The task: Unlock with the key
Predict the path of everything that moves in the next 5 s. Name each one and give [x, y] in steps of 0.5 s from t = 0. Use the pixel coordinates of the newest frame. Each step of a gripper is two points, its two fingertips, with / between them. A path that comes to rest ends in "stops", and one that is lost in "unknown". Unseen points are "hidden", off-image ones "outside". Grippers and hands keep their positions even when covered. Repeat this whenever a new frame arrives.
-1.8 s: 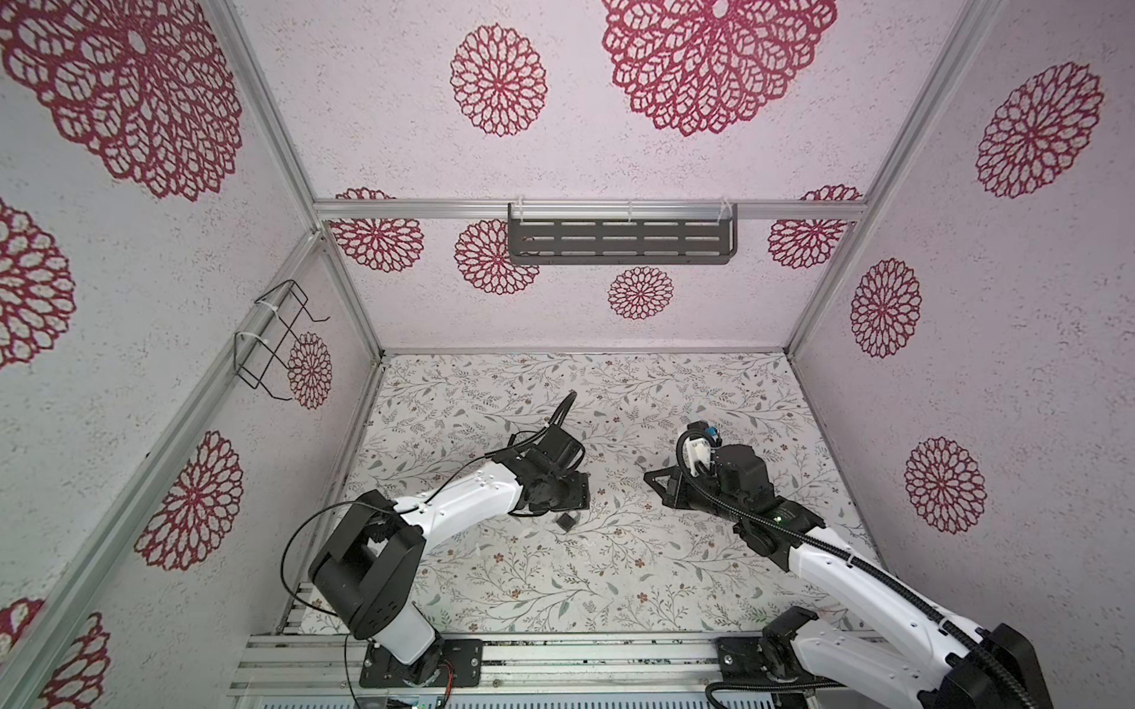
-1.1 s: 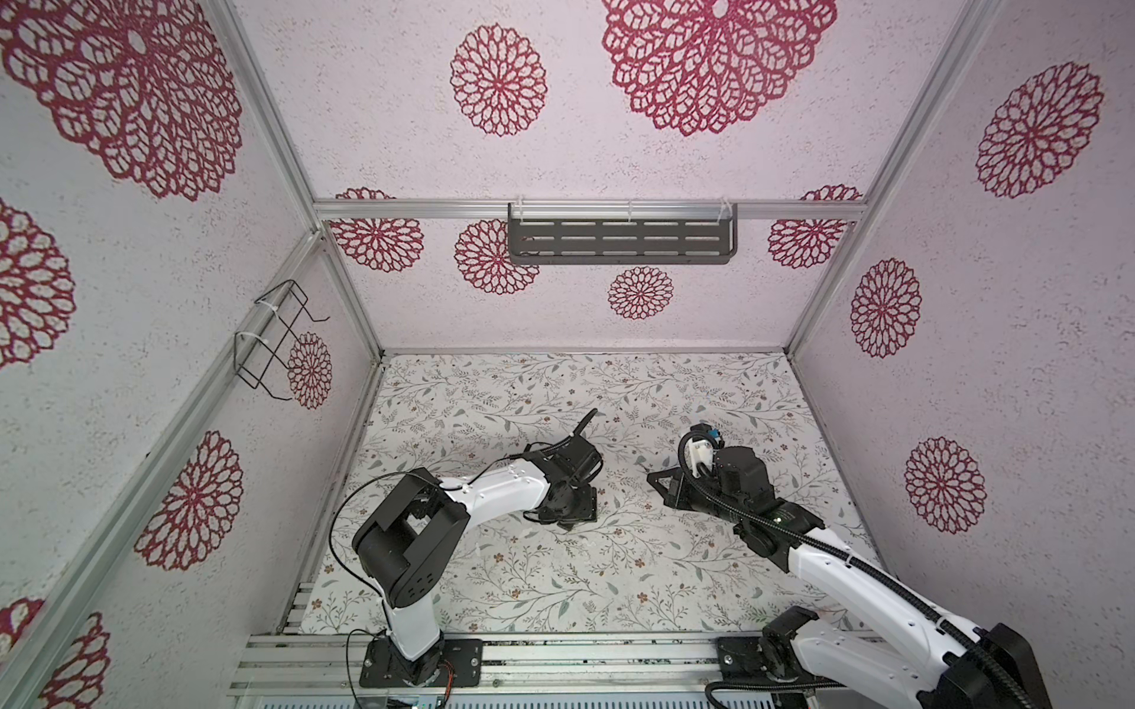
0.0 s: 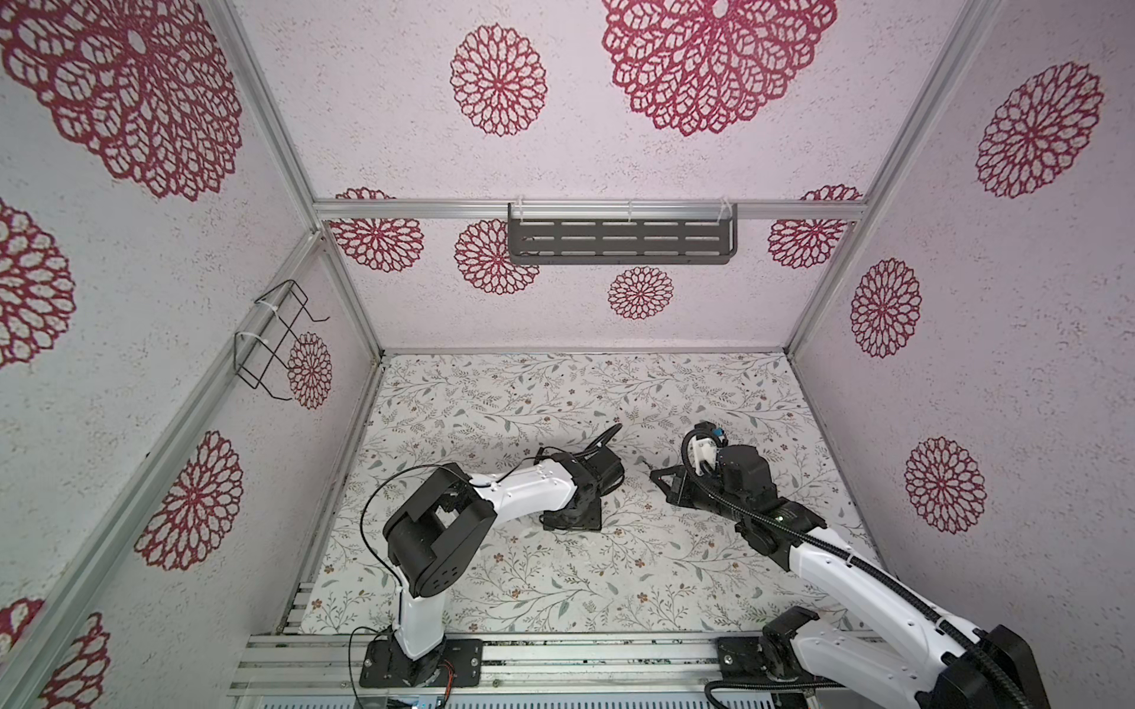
small silver key: [647, 466] [649, 465] [650, 464] [651, 464] [652, 464] [654, 470] [639, 474] [621, 469] [612, 463] [602, 461] [599, 461]
left gripper: [571, 510]/[567, 526] [571, 510]/[567, 526] [572, 510]/[569, 525] [574, 510]/[570, 525] [575, 510]/[571, 525] [589, 489]/[586, 502] [598, 462]/[598, 473] [598, 447]/[600, 457] stops
right gripper: [649, 475]/[651, 470] [650, 474]/[652, 469] [652, 473]/[654, 468] [653, 473]/[654, 468] [654, 472]/[656, 466] [654, 479]/[657, 473] [639, 484]/[643, 479] [621, 479]/[625, 474] [611, 472]/[615, 467] [600, 470]/[604, 465] [597, 471]/[601, 466]

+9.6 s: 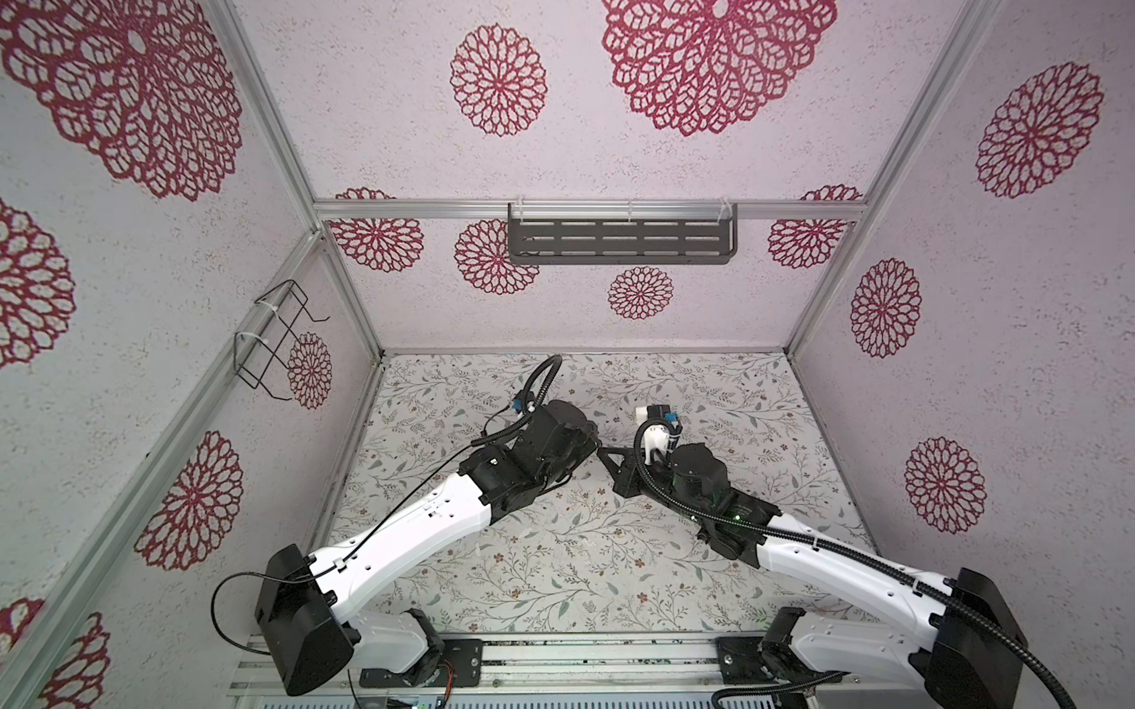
small silver key: [596, 443] hidden [605, 434] [603, 429] [598, 427] [598, 425] [598, 426] [597, 427] [596, 421] [594, 404] [594, 397]
left gripper: [591, 429]/[594, 440] [608, 418]/[612, 429] [601, 415]/[606, 426] [598, 413]/[603, 424] [598, 411]/[603, 422] [599, 411]/[605, 422] [600, 412]/[605, 423] [597, 412]/[603, 423] [595, 406]/[601, 416] [591, 387]/[599, 396] [589, 392]/[599, 400]
right gripper: [596, 450]/[599, 445] [598, 445]/[601, 440] [604, 442]/[607, 437] [605, 436]/[608, 431] [599, 434]/[603, 428] [599, 432]/[603, 427] [599, 433]/[603, 428] [599, 434]/[603, 429] [599, 429]/[602, 423] [596, 411]/[599, 405] [597, 408]/[600, 402]

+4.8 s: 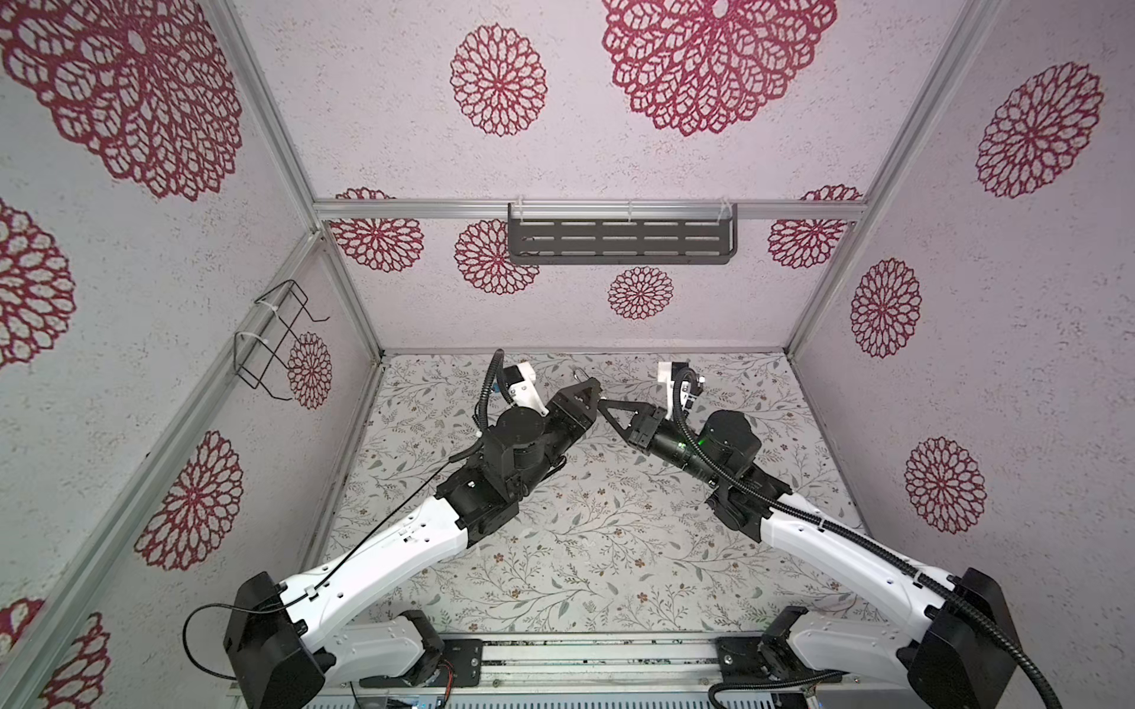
left gripper: [591, 379]/[599, 388] [587, 410]/[597, 418] [584, 441]/[596, 448] [583, 466]/[595, 471] [587, 465]/[599, 470] [591, 464]/[604, 470] [590, 467]/[602, 472] [589, 470]/[601, 475] [589, 484]/[601, 491] [598, 495]/[609, 503] [604, 503]/[617, 510]
right gripper: [596, 404]/[599, 399] [598, 414]/[602, 408] [600, 423]/[605, 417] [600, 432]/[606, 425] [595, 438]/[601, 431] [591, 443]/[598, 436] [597, 444]/[602, 437] [604, 447]/[610, 440] [627, 448]/[632, 440] [648, 449]/[653, 440] [666, 452]/[672, 444]

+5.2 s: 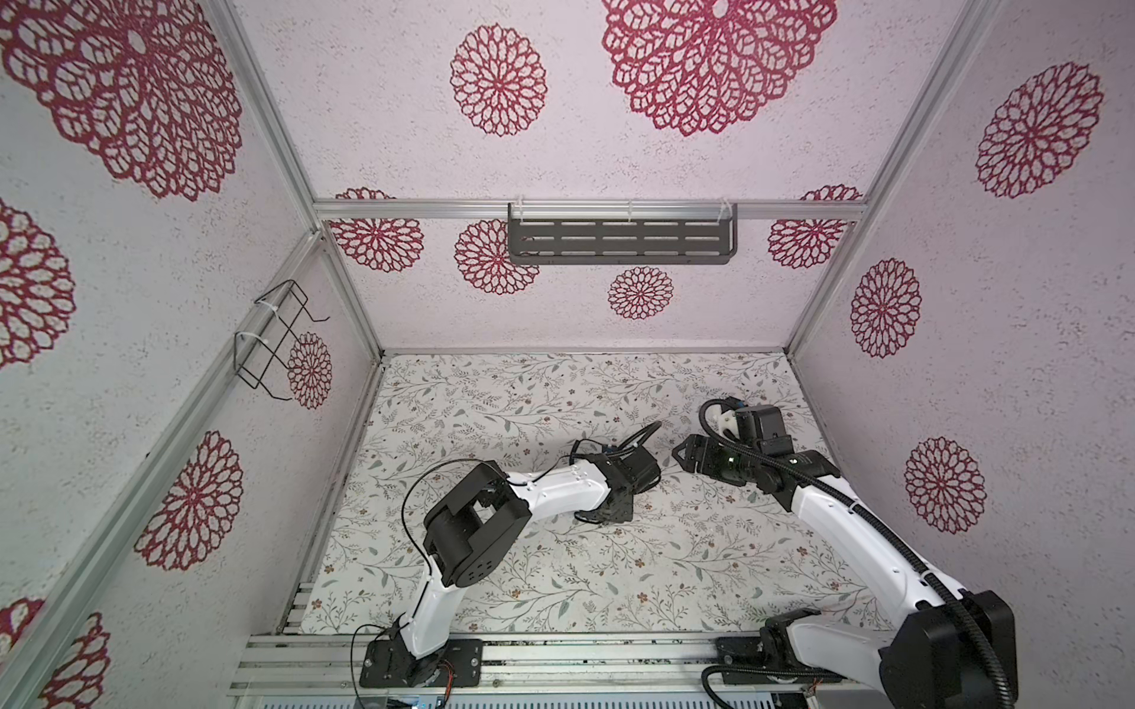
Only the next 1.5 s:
left gripper: [603, 507]/[617, 512] [601, 507]/[621, 514] [587, 436]/[591, 457] [419, 471]/[440, 477]
right gripper: [672, 454]/[677, 445] [676, 452]/[681, 443] [718, 448]/[725, 432] [731, 473]/[740, 456]

